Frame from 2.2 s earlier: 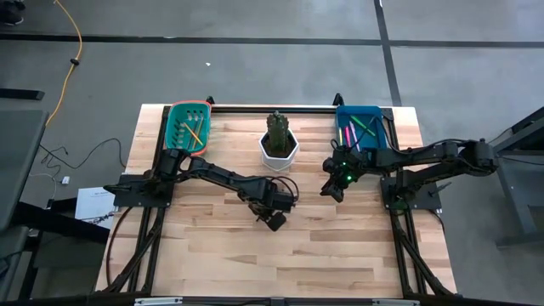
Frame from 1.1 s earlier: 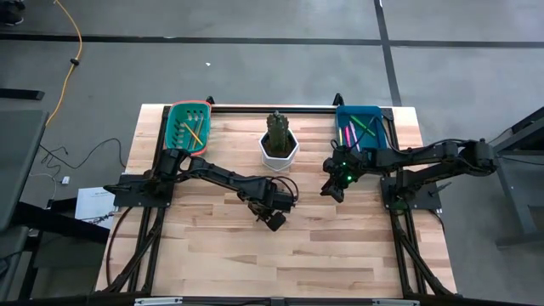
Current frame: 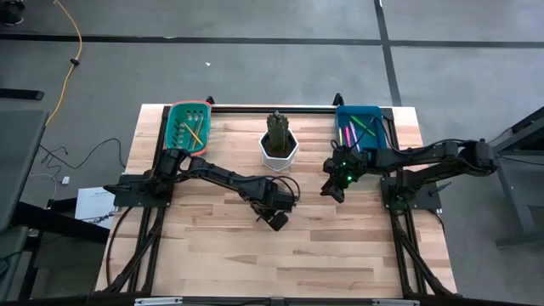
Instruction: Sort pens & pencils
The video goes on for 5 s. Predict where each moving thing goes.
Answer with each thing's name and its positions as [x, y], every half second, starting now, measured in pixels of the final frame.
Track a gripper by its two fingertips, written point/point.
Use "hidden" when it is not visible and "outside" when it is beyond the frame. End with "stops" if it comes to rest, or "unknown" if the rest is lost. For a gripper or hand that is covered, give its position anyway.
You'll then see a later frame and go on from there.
dark pencil: [269, 206] [269, 206] [269, 206] [269, 206] [269, 205] [268, 205] [268, 206] [267, 204] [263, 201] [259, 197] [252, 194]
robot's left gripper: [264, 212]/[265, 213] [261, 210]/[265, 214] [259, 212]/[262, 215] [260, 214]/[263, 217] [260, 215]/[261, 215] [260, 215]/[260, 216] [260, 216]/[260, 216] [260, 216]/[260, 216] [257, 213]/[258, 214] [253, 206]/[254, 207] [245, 202]/[245, 203]

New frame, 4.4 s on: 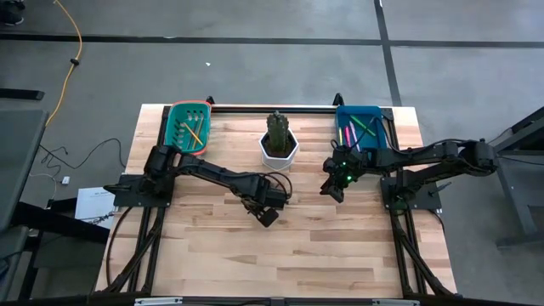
dark pencil: [261, 198] [254, 194] [245, 190] [240, 179] [232, 158] [220, 137] [211, 123] [203, 114] [197, 121] [192, 127] [194, 128]
robot's left gripper: [254, 207]/[255, 208] [247, 203]/[248, 204] [239, 199]/[239, 199] [234, 189]/[234, 190] [225, 167]/[225, 167] [214, 143]/[214, 143] [200, 130]/[200, 130] [195, 121]/[196, 122] [186, 136]/[187, 136] [184, 135]/[185, 135] [182, 130]/[183, 130]

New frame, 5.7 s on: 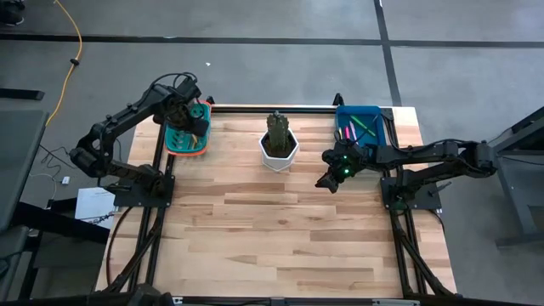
robot's left gripper: [185, 130]/[189, 132] [193, 132]/[199, 136] [213, 115]/[216, 121] [217, 122]/[218, 133] [197, 141]/[197, 152] [194, 154]/[194, 165] [195, 169]/[193, 180] [191, 183]/[190, 193] [212, 187]/[211, 197] [206, 181]/[206, 190] [211, 195]/[208, 203]
robot's right gripper: [315, 186]/[317, 183] [309, 182]/[310, 179] [328, 152]/[325, 147] [338, 149]/[337, 146] [337, 147]/[337, 145] [337, 149]/[338, 147] [338, 151]/[339, 149] stops

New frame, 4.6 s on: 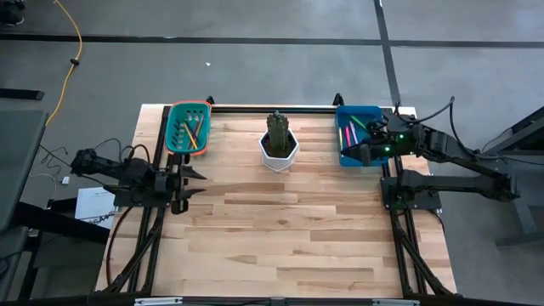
robot's left gripper: [207, 182]/[207, 191] [210, 196]/[208, 204] stops
robot's right gripper: [340, 152]/[342, 151] [340, 153]/[343, 151] [342, 148]/[342, 146] [424, 124]/[420, 118] [418, 137]/[414, 130] [381, 135]/[380, 129] [361, 133]/[363, 129] [355, 138]/[357, 133] [351, 145]/[353, 139] [347, 154]/[349, 148] [341, 172]/[341, 165]

